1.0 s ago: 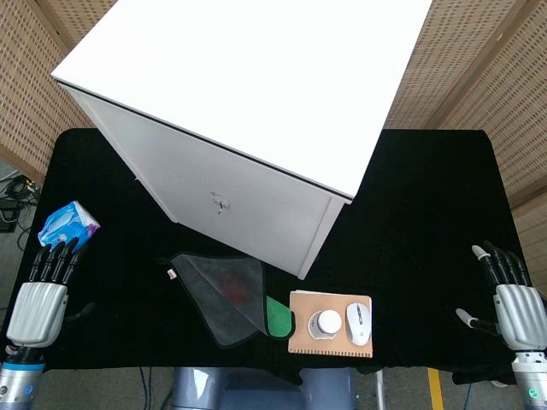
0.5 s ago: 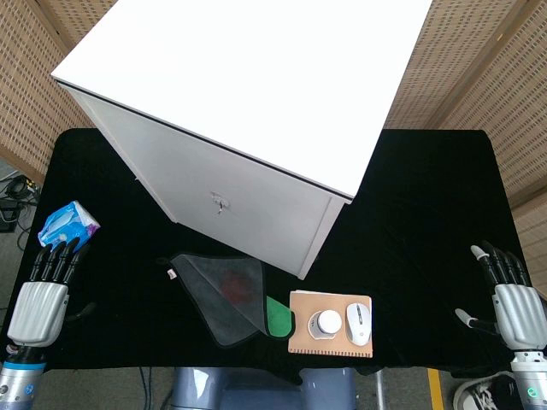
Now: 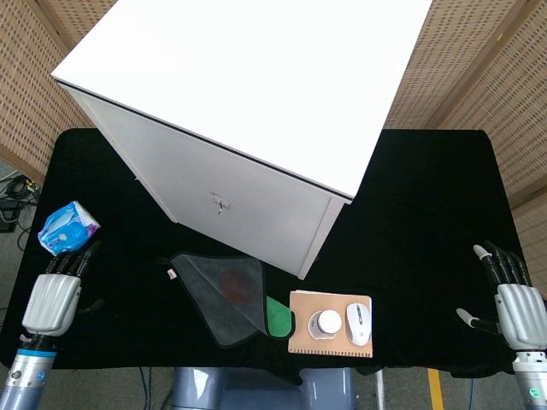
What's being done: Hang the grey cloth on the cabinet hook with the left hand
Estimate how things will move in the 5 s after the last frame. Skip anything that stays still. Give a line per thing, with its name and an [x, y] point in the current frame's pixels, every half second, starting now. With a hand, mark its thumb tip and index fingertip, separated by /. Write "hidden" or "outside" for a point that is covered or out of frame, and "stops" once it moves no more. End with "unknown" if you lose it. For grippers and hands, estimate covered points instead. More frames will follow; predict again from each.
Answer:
grey and green cloth: [232, 296] [232, 296] [232, 296] [232, 296] [232, 297] [232, 298] [232, 297] [231, 294] [225, 288] [225, 270] [242, 272]
left robot hand: [103, 302]/[99, 243] [140, 296]/[149, 254] [170, 282]/[181, 249] [180, 277]/[194, 252] [182, 277]/[197, 259] [185, 274]/[197, 264] [185, 271]/[195, 261] [187, 261]/[188, 247] [189, 250]/[188, 236] [207, 236]/[210, 223] [218, 235]/[222, 221]
right robot hand: [459, 311]/[476, 247] [460, 310]/[479, 246] [463, 308]/[482, 245] [464, 307]/[485, 244] [464, 307]/[485, 243] [463, 307]/[485, 243] [463, 307]/[485, 243] [463, 307]/[485, 243] [463, 307]/[485, 243] [465, 306]/[487, 243] [466, 306]/[489, 243]

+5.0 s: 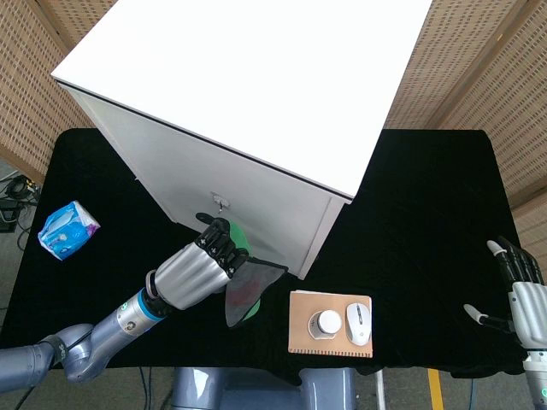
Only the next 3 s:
grey and green cloth: [242, 272] [247, 261] [252, 263] [255, 261] [249, 263] [242, 265] [240, 264]
left robot hand: [218, 235]/[222, 221] [225, 230]/[229, 216] [230, 231]/[235, 217] [232, 228]/[237, 214] [230, 233]/[241, 221] [209, 241]/[215, 226] [182, 243]/[169, 222]

